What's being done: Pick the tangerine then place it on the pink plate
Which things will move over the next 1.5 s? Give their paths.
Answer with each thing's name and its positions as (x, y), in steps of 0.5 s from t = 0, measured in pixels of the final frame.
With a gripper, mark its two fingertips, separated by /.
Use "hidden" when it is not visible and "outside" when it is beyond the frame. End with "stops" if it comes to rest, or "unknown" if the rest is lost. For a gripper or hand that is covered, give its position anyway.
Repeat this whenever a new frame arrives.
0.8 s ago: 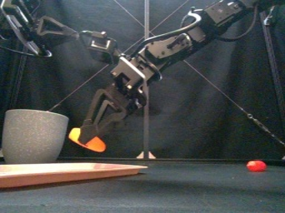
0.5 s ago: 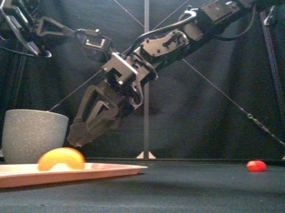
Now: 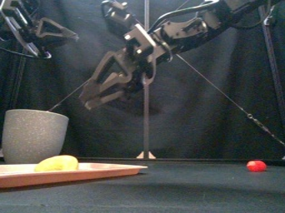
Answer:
left gripper: (78, 37)/(77, 39) (77, 40)/(76, 42) (77, 44)/(76, 46) (75, 49)/(73, 51)
right gripper: (81, 99)/(87, 107) (144, 45)/(142, 57) (172, 43)/(170, 53) (175, 42)/(173, 53)

